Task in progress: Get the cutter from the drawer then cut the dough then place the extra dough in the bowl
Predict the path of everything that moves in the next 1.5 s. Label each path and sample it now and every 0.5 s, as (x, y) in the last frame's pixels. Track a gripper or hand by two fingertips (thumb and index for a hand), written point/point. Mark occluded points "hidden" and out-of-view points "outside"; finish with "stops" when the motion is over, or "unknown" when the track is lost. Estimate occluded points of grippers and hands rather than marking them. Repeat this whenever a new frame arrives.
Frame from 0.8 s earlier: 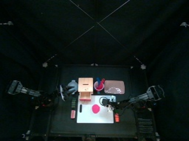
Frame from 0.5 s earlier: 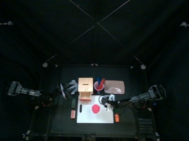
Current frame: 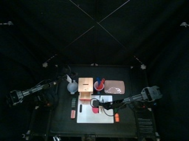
hand on the left: outside (66, 139)/(65, 131) (69, 137)/(68, 129) (72, 139)/(71, 131)
robot's left gripper: (76, 74)/(78, 76) (83, 70)/(83, 71) (88, 70)/(88, 71) (88, 73)/(88, 74)
robot's right gripper: (94, 106)/(95, 101) (89, 107)/(89, 107) (86, 108)/(86, 108) (82, 105)/(83, 105)

